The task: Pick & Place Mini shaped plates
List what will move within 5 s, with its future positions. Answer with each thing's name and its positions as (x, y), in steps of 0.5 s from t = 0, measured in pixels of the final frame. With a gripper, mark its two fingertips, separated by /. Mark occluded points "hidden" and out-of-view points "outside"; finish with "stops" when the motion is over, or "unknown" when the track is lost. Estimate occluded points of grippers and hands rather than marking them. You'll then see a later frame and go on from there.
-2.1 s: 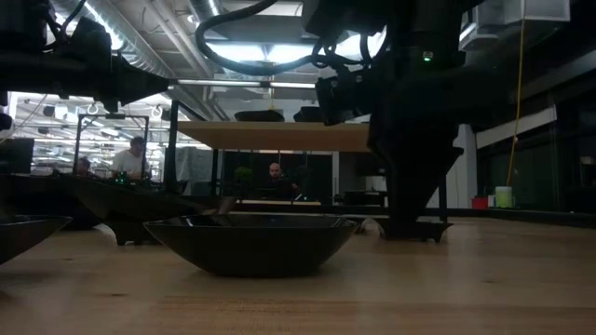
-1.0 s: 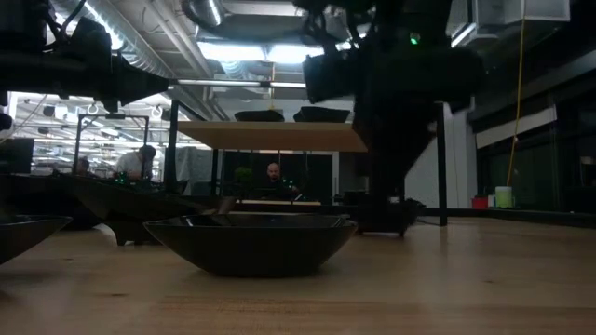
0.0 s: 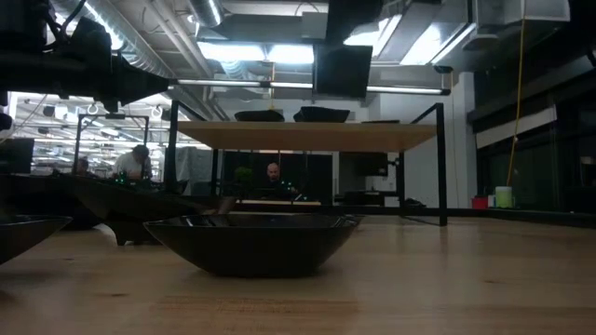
small black square dish: (342, 72) (343, 55) (366, 79) (390, 103) (384, 109) (381, 115) (380, 123) stops
robot's right gripper: (330, 40)/(330, 40) (336, 38)/(336, 38) (353, 73)/(353, 73) (380, 93)/(380, 93) (372, 95)/(372, 95) (374, 100)/(374, 100) (373, 100)/(374, 99) (372, 102)/(376, 102) (404, 81)/(402, 85) (454, 36)/(440, 45) outside

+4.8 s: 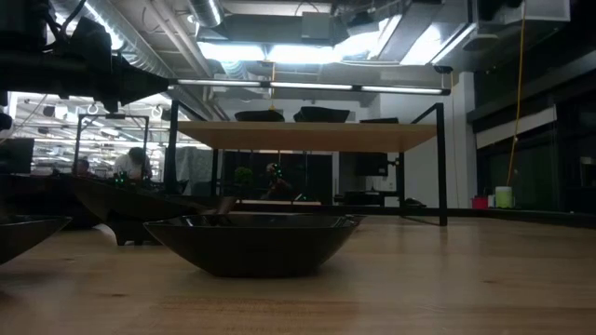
robot's right gripper: outside/(489, 10) outside outside outside outside outside outside outside outside outside outside

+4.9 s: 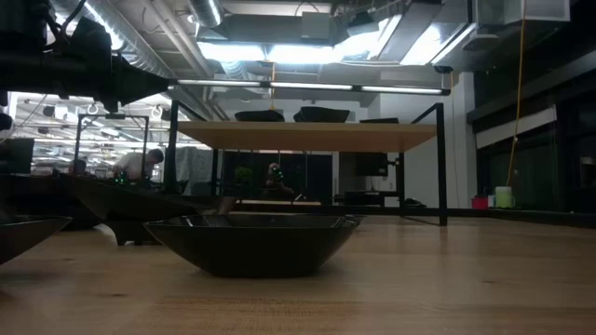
small black square dish: hidden hidden (410, 11) (347, 1) (339, 22) (355, 75) (358, 85) (362, 90) (372, 106) (373, 108) (377, 114)
robot's right gripper: outside outside outside outside (343, 20)/(343, 20) (361, 82)/(361, 82) (359, 77)/(359, 77) (361, 84)/(361, 84) (374, 106)/(374, 106) (372, 104)/(372, 104) (387, 121)/(387, 121)

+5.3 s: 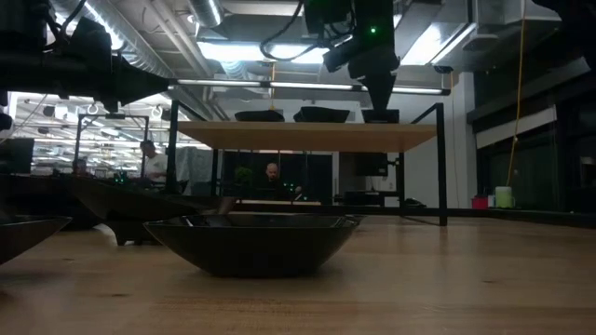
robot's right gripper: (380, 115)/(380, 115) (377, 108)/(378, 108) (381, 114)/(381, 114) (381, 114)/(381, 113) (380, 114)/(381, 114) (378, 109)/(378, 109) (369, 84)/(366, 85) (352, 49)/(350, 52) (312, 35)/(311, 37) (309, 27)/(308, 30) (328, 57)/(325, 60)

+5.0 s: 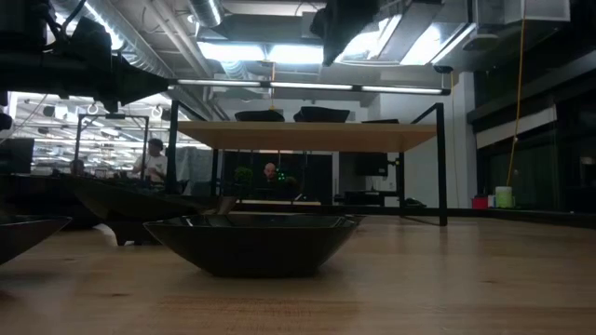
small black square dish: (334, 224) (334, 224) (334, 224) (334, 224) (334, 224) (334, 224) (329, 219) (319, 162) (331, 113) (361, 92) (375, 90)
robot's right gripper: (328, 57)/(325, 60) (385, 99)/(376, 102) (360, 167)/(351, 162) (354, 203)/(335, 189) (350, 220)/(336, 207) (340, 216)/(337, 213) (335, 206)/(335, 206) (326, 141)/(325, 141) (332, 58)/(332, 58) (375, 58)/(375, 58) (382, 88)/(382, 88)

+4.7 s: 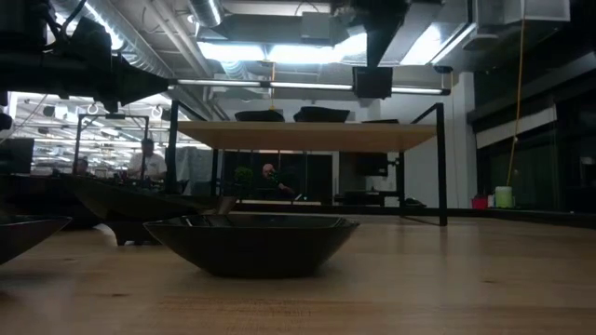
small black square dish: (372, 83) (377, 94) (381, 105) (381, 111) (379, 113) (377, 121) (376, 123) hidden (376, 123) hidden hidden
robot's right gripper: (373, 67)/(373, 67) (390, 100)/(390, 100) (383, 99)/(383, 99) (377, 93)/(377, 93) (378, 101)/(379, 101) (372, 102)/(374, 99) (364, 96)/(367, 96) (368, 132)/(360, 132) (315, 110)/(309, 113) (236, 93)/(230, 91) (234, 142)/(224, 134)

